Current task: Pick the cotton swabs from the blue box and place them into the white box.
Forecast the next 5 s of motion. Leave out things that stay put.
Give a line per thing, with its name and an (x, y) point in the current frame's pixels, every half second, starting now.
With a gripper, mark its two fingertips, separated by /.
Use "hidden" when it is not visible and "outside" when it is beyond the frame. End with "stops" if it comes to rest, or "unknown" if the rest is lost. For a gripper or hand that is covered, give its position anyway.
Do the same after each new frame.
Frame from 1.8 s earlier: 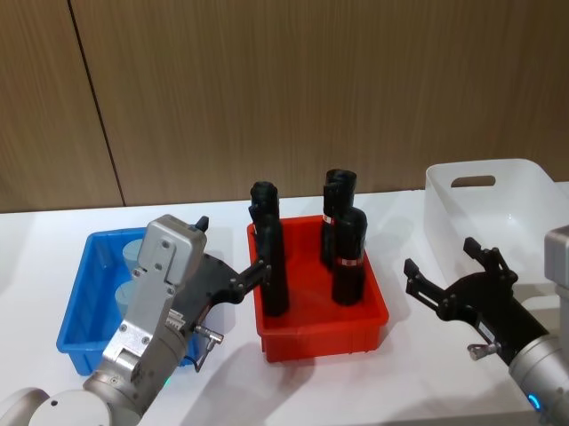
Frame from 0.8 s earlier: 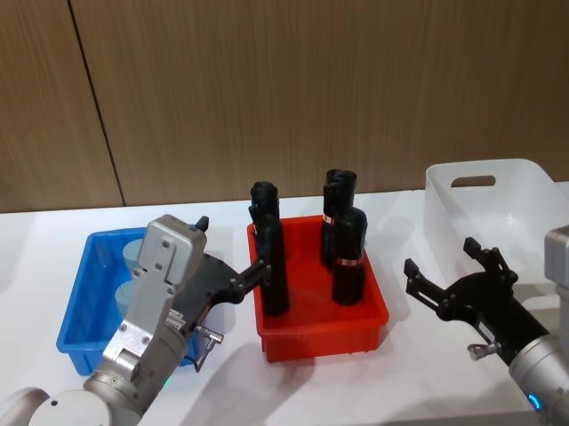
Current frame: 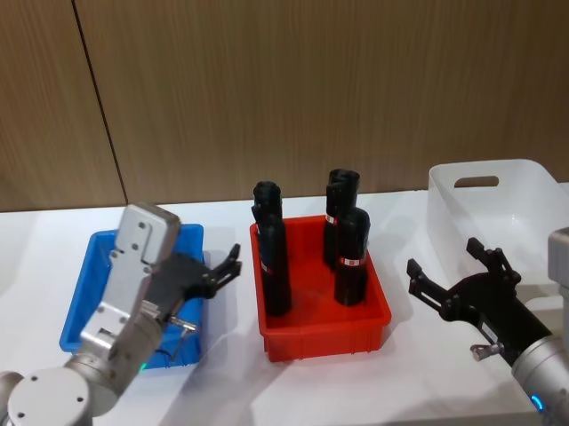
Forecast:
cotton swab jar with blue lid: hidden (137, 308) (137, 308) (137, 308) (137, 308) (138, 307) (140, 304) (146, 270) (188, 236) (235, 218) (280, 215)
robot's left gripper: (174, 232)/(229, 254) (137, 246)/(192, 260) (108, 260)/(162, 267) (103, 272)/(154, 277) (108, 282)/(156, 287) (115, 289)/(160, 293) (122, 288)/(154, 291) (129, 254)/(162, 261) (170, 206)/(203, 218) (220, 189)/(251, 203) (269, 186)/(297, 201)

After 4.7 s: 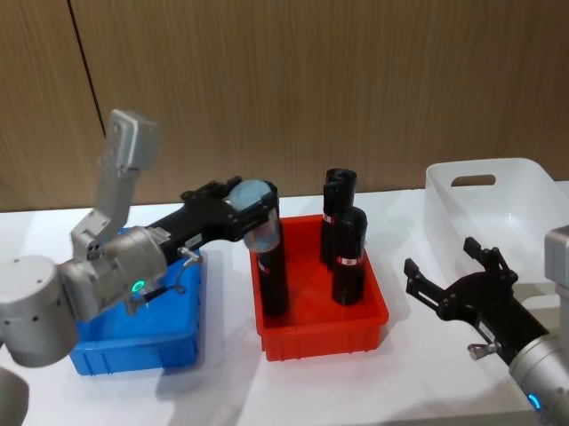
cotton swab jar with blue lid: (255, 216) (297, 214) (313, 212) (317, 211) (318, 211) (319, 211) (321, 211) (323, 210) (323, 207) (323, 202) (324, 198)
robot's left gripper: (240, 188)/(269, 202) (283, 184)/(310, 199) (302, 181)/(327, 197) (307, 181)/(332, 196) (309, 180)/(333, 196) (309, 180)/(334, 196) (309, 180)/(334, 196) (309, 180)/(334, 196) (309, 180)/(334, 196) (309, 179)/(334, 195) (307, 180)/(337, 199)
robot's right gripper: (409, 262)/(466, 241) (409, 262)/(466, 241) (408, 262)/(465, 242) (382, 268)/(436, 240) (352, 267)/(400, 234) (334, 255)/(380, 222) (323, 245)/(368, 215) (313, 239)/(357, 213) (309, 232)/(351, 209) (308, 222)/(340, 205) (307, 216)/(338, 200)

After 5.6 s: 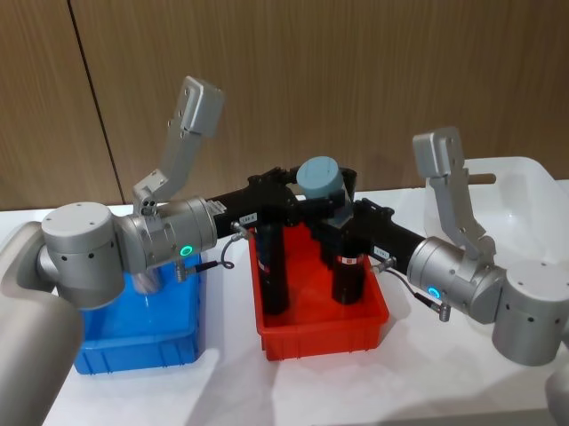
cotton swab jar with blue lid: (325, 193) (346, 194) (390, 190) (444, 182) (470, 213) (478, 247) (480, 255) stops
robot's left gripper: (302, 177)/(340, 201) (302, 177)/(340, 200) (302, 176)/(340, 200) (302, 176)/(340, 200) (302, 177)/(340, 200) (302, 177)/(340, 200) (302, 177)/(340, 200) (302, 177)/(340, 200) (302, 177)/(340, 200) (299, 180)/(337, 204) (274, 196)/(317, 223)
robot's right gripper: (308, 215)/(339, 199) (322, 218)/(353, 204) (366, 213)/(398, 203) (427, 198)/(461, 193) (461, 196)/(499, 193) (468, 195)/(516, 193) (472, 193)/(520, 191) (473, 192)/(521, 190) (473, 192)/(521, 190) (471, 194)/(520, 192) (456, 213)/(507, 205)

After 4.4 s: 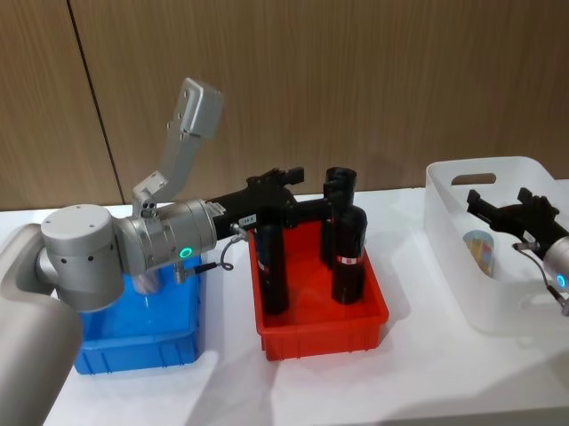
robot's left gripper: (301, 178)/(338, 202) (279, 193)/(321, 219) (256, 206)/(302, 234) (232, 217)/(284, 245) (210, 225)/(267, 252) (205, 227)/(263, 253) stops
robot's right gripper: (472, 193)/(521, 191) (460, 209)/(510, 202) (441, 229)/(494, 217) (421, 250)/(476, 232) (409, 262)/(466, 242) (409, 262)/(466, 241) (403, 263)/(459, 241) (383, 257)/(434, 233) (358, 243)/(400, 220) (339, 229)/(376, 208) (331, 221)/(367, 202)

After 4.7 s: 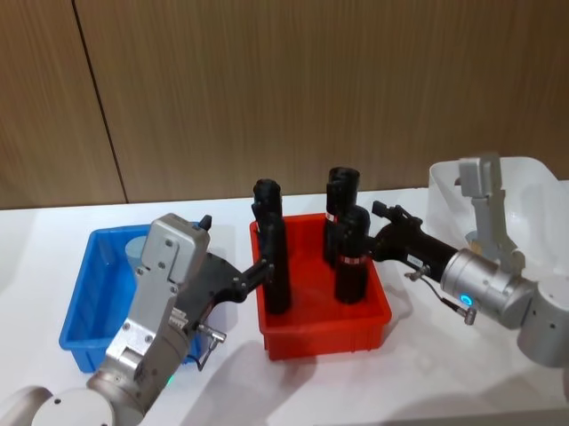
black bag roll with red label: (349, 256) (349, 256) (349, 256) (349, 256) (349, 256) (348, 256) (353, 223) (387, 173) (444, 148) (494, 192) (540, 251)
robot's right gripper: (334, 225)/(371, 204) (329, 220)/(365, 201) (330, 214)/(365, 196) (326, 218)/(361, 199) (319, 226)/(347, 209) (325, 220)/(341, 210) (335, 182)/(348, 175) (371, 128)/(386, 121) (431, 102)/(448, 95) (490, 107)/(509, 101) (507, 117)/(550, 107)

